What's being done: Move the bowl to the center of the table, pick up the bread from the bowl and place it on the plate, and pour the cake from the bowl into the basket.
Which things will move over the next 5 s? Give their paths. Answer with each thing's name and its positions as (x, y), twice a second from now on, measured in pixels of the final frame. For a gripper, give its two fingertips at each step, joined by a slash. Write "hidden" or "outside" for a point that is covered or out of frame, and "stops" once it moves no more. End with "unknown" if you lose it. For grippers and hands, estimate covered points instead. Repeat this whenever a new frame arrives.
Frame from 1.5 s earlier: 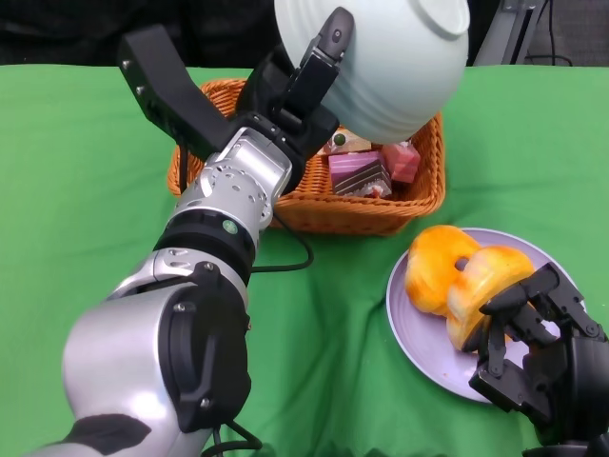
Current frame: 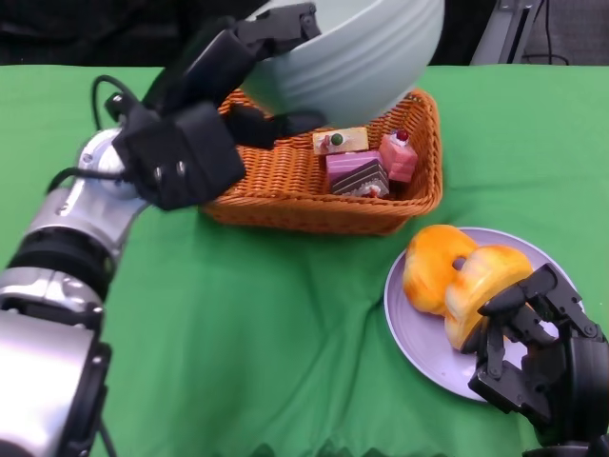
pale blue bowl: (341, 40) (289, 53) (259, 96) (237, 138) (228, 201) (224, 262) (220, 293) (214, 297) (209, 296) stops
left gripper: (322, 118)/(317, 49) (266, 157)/(284, 118) (231, 204)/(249, 181) (210, 251)/(224, 234) (193, 309)/(208, 298) (178, 362)/(192, 357) (175, 392)/(188, 386) (174, 397)/(192, 389) (176, 407)/(209, 379) (177, 432)/(229, 349) (178, 419)/(231, 298)
right gripper: (495, 317)/(479, 310) (497, 316)/(481, 310) (498, 312)/(481, 306) (497, 308)/(481, 301) (497, 305)/(480, 298) (496, 304)/(479, 295) (495, 303)/(478, 294) (494, 303)/(477, 294) (493, 304)/(476, 295) stops

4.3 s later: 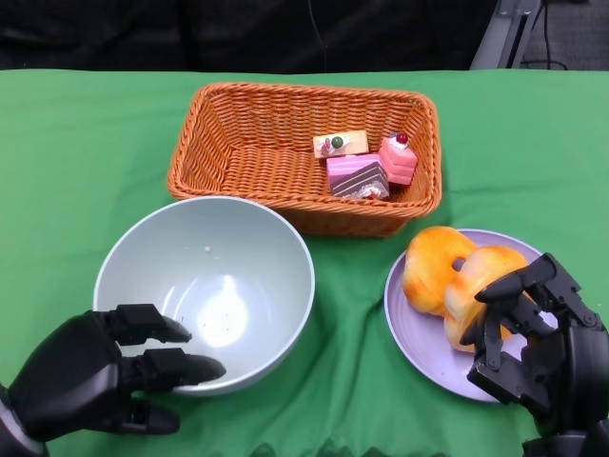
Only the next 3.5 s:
left gripper: (177, 422)/(224, 369) (177, 447)/(236, 319) (180, 378)/(224, 267) (182, 309)/(213, 214) (224, 288)/(237, 242) (265, 308)/(265, 305) (270, 348)/(278, 349) (271, 357)/(277, 364)
right gripper: (493, 306)/(475, 297) (494, 308)/(477, 299) (493, 309)/(475, 301) (491, 311)/(474, 303) (462, 328)/(450, 319) (425, 343)/(419, 334) (402, 356)/(395, 350) (395, 366)/(387, 361)

